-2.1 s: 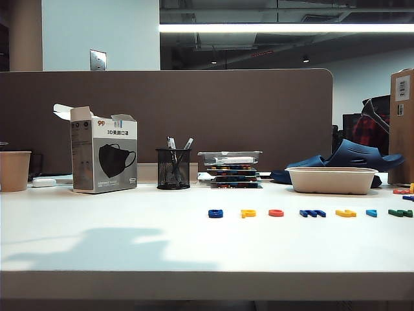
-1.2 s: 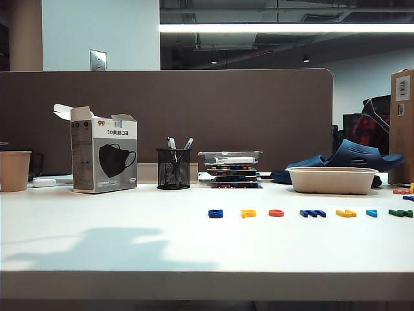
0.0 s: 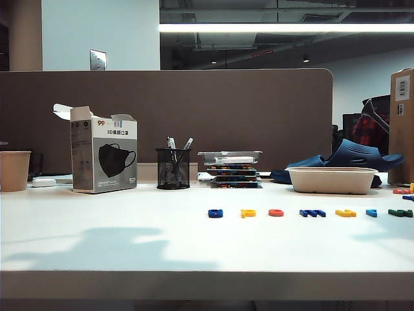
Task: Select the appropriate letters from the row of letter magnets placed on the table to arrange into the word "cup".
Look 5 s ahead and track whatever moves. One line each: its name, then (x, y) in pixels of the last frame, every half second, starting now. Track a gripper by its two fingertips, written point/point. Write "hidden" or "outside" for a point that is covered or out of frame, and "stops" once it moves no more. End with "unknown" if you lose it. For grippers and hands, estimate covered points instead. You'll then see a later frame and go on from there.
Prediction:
robot's right gripper: outside (290, 74)/(291, 74) (274, 119)/(276, 120) (274, 157)/(288, 158) (264, 180)/(286, 180) (257, 187)/(279, 188) (264, 205)/(286, 205) (260, 207)/(282, 207) (261, 210)/(283, 211) (262, 212)/(284, 213) (264, 213)/(285, 213)

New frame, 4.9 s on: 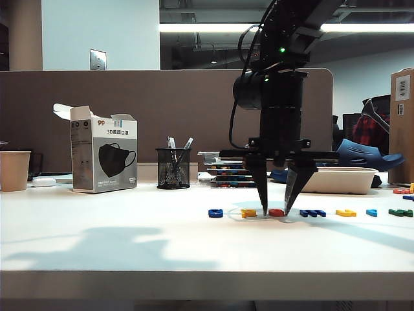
red letter c magnet: (276, 213) (277, 213) (278, 213) (278, 213) (276, 210) (274, 191) (274, 158) (293, 136) (280, 148) (229, 200) (221, 230)
robot's right gripper: (264, 213)/(284, 213) (266, 213)/(283, 213) (268, 213)/(282, 213) (268, 213)/(282, 213) (268, 212)/(282, 213) (261, 192)/(275, 193) (264, 157)/(278, 158) (285, 129)/(300, 130) (270, 147)/(287, 148) (216, 197)/(235, 198) (209, 226)/(227, 226)

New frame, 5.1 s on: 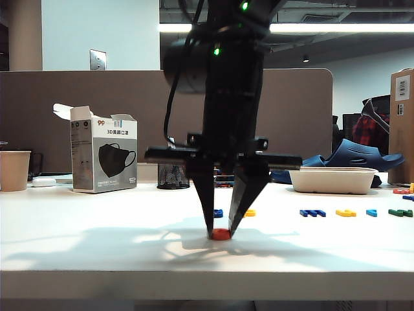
robot's right gripper: (209, 231)/(228, 231) (208, 232)/(227, 233) (202, 233)/(232, 233) (188, 232)/(246, 233) (189, 203)/(246, 207) (231, 164)/(283, 169) (298, 158)/(346, 159) (329, 158)/(376, 158) (316, 178)/(359, 180) (315, 195)/(352, 196) (328, 198)/(363, 199)

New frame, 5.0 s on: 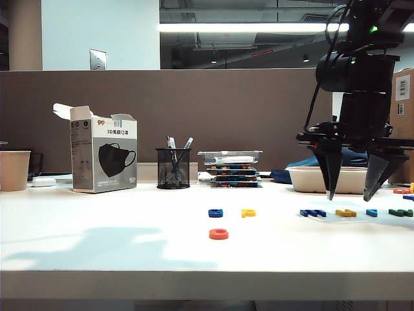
yellow letter u magnet: (346, 213) (346, 213) (346, 213) (346, 213) (344, 213) (343, 213) (343, 213) (343, 213) (343, 213) (345, 208) (347, 180)
robot's right gripper: (328, 197)/(363, 199) (330, 199)/(360, 200) (329, 210)/(358, 212) (331, 211)/(355, 212) (335, 211)/(350, 212) (331, 210)/(352, 211) (330, 210)/(351, 211) (334, 210)/(347, 211) (334, 210)/(347, 211) (336, 205)/(349, 206) (336, 180)/(350, 181)

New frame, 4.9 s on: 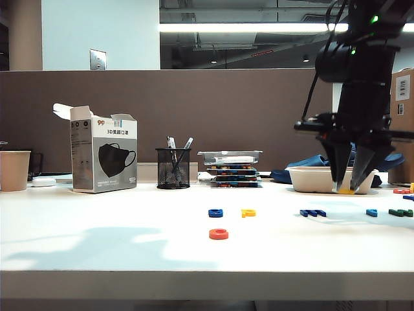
yellow letter u magnet: (345, 190) (353, 145) (324, 157) (278, 178) (276, 218) (266, 217) (262, 223) (267, 236) stops
robot's right gripper: (335, 188)/(349, 189) (342, 143)/(357, 145) (320, 132)/(337, 134) (268, 173)/(286, 177) (264, 213)/(283, 216) (248, 207)/(266, 211) (255, 228)/(274, 231) (248, 230)/(279, 235) (242, 228)/(282, 235) (234, 206)/(273, 213) (238, 163)/(274, 169)

